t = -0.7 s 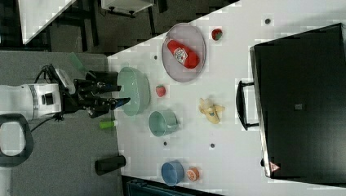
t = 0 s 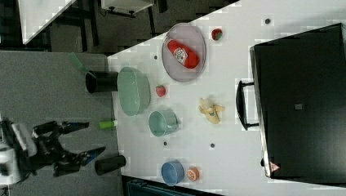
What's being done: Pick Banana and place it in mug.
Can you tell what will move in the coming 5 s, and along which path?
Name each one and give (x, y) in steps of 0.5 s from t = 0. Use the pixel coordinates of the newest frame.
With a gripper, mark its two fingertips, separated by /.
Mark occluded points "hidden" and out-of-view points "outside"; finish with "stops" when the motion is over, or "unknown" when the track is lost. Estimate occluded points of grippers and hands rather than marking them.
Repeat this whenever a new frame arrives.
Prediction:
yellow peeled toy banana: (211, 110) (211, 110) (211, 110) (211, 110) (210, 107) (210, 104) (208, 105) (200, 109) (157, 99) (143, 105) (142, 118)
black two-finger robot gripper: (89, 125)/(105, 148) (124, 119)/(141, 137) (160, 114)/(176, 126) (191, 109)/(207, 117) (197, 110)/(209, 115) (202, 110)/(211, 113) (203, 113)/(210, 116) (191, 117)/(197, 120) (148, 109)/(155, 112) (134, 113)/(140, 115) (133, 122)/(138, 125)

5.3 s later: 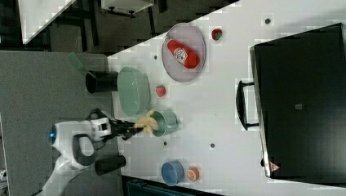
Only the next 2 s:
yellow peeled toy banana: (148, 123) (153, 123) (159, 123) stops
black two-finger robot gripper: (138, 125)/(143, 129) (137, 120)/(145, 128) (136, 114)/(146, 127) (111, 108)/(124, 126) (88, 103)/(103, 125)

